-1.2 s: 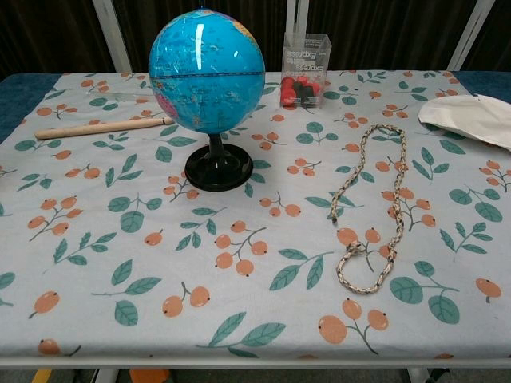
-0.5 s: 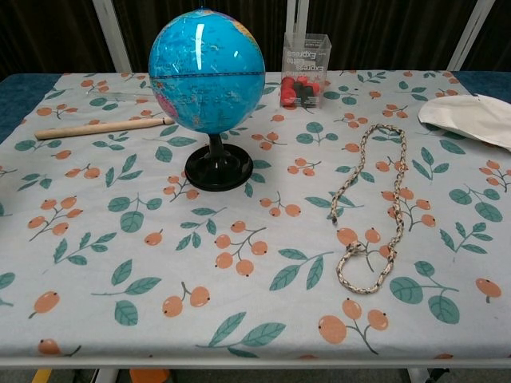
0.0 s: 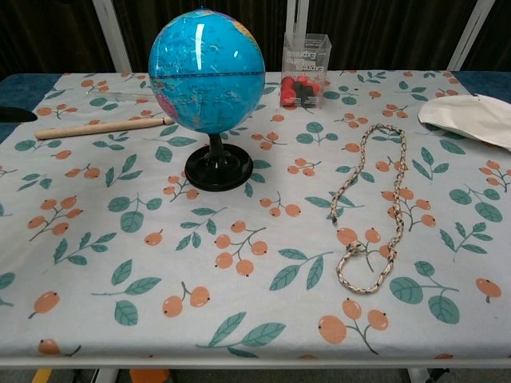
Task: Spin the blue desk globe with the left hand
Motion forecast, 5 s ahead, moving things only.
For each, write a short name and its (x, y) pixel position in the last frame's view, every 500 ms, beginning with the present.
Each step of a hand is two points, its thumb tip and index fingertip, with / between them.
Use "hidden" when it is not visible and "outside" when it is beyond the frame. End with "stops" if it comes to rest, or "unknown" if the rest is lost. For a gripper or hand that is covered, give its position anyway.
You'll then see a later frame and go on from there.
left robot hand: (36, 117)/(64, 0) (127, 120)/(169, 7) (160, 130)/(211, 18) (134, 131)/(179, 27) (81, 114)/(112, 16) (101, 107)/(132, 7) (157, 119)/(198, 18) (123, 118)/(158, 20) (80, 107)/(110, 13) (127, 102)/(165, 5) (172, 127)/(216, 28)

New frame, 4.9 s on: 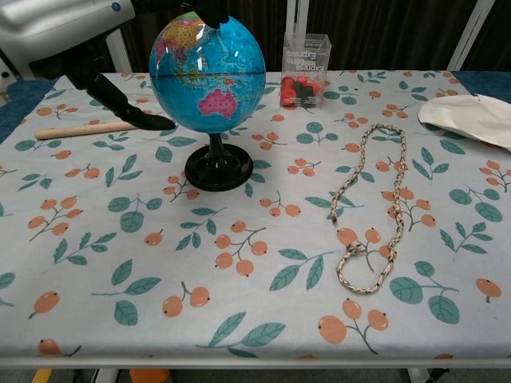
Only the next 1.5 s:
left robot hand: (174, 126)/(218, 26) (130, 123)/(169, 26) (75, 113)/(107, 18) outside

